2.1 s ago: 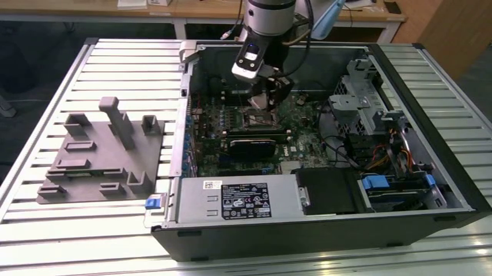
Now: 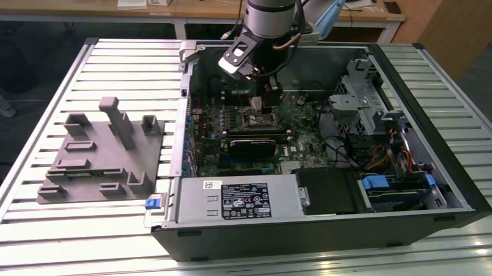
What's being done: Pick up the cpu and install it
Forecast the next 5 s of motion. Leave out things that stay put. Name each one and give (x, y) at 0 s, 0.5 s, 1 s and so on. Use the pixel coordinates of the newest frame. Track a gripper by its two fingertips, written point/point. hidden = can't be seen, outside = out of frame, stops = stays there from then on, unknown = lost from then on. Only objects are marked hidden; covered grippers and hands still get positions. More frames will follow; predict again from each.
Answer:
square silver CPU chip: (262, 103) (262, 103) (262, 104) (261, 105) (261, 107) (261, 109) (261, 110) stops

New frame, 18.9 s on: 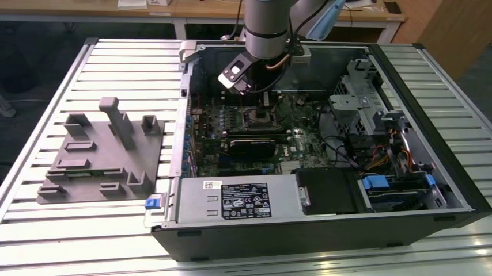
gripper: (261, 120)/(261, 119) (261, 120)/(261, 119) (261, 120)/(261, 120) (261, 120)/(261, 120) (260, 120)/(260, 120) (260, 120)/(260, 120) (261, 119)/(261, 119) (261, 117)/(261, 117) (262, 113)/(262, 113) (262, 109)/(262, 108) (263, 105)/(263, 104)

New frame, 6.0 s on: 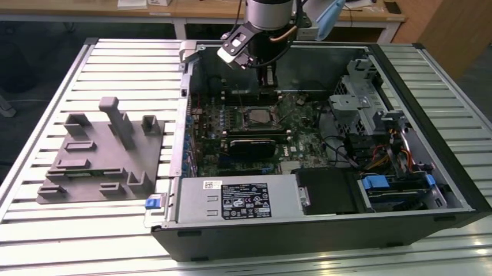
gripper: (263, 104)/(263, 103) (263, 102)/(263, 102) (264, 102)/(264, 101) (264, 102)/(264, 101) (264, 102)/(264, 101) (266, 101)/(266, 101) (269, 101)/(269, 101) (273, 101)/(273, 101) (277, 101)/(277, 101) (281, 101)/(281, 101) (288, 101)/(288, 101)

